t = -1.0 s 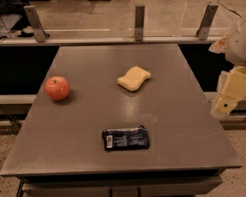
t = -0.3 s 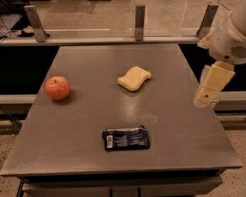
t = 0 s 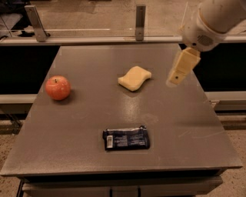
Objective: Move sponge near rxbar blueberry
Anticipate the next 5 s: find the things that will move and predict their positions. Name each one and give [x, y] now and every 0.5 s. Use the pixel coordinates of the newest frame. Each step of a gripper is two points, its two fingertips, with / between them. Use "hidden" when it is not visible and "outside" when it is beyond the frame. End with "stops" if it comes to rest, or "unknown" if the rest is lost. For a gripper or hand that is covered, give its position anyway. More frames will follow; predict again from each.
yellow sponge: [134, 78] [134, 78] [134, 78] [134, 78] [134, 78] [134, 78] [132, 79] [129, 79] [125, 81] [134, 73] [153, 72]
robot gripper: [170, 85]/[181, 31] [147, 70]/[166, 32] [141, 68]/[162, 34] [140, 76]/[159, 40] [138, 92]/[151, 50] [133, 94]/[146, 56] [130, 94]/[142, 62] [127, 91]/[137, 68] [125, 89]/[131, 74] [138, 81]/[140, 66] [160, 80]/[156, 66]

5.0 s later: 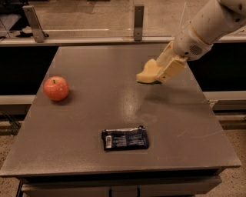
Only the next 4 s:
yellow sponge: [153, 72] [154, 76] [151, 82] [145, 97] [142, 107] [142, 113] stops
robot gripper: [160, 80]/[156, 66] [157, 76]/[155, 72] [155, 84]/[153, 80] [152, 102]/[150, 97] [153, 111]/[150, 105] [155, 117]/[149, 107] [158, 124]/[145, 99] [174, 136]/[142, 83] [182, 137]/[145, 75]

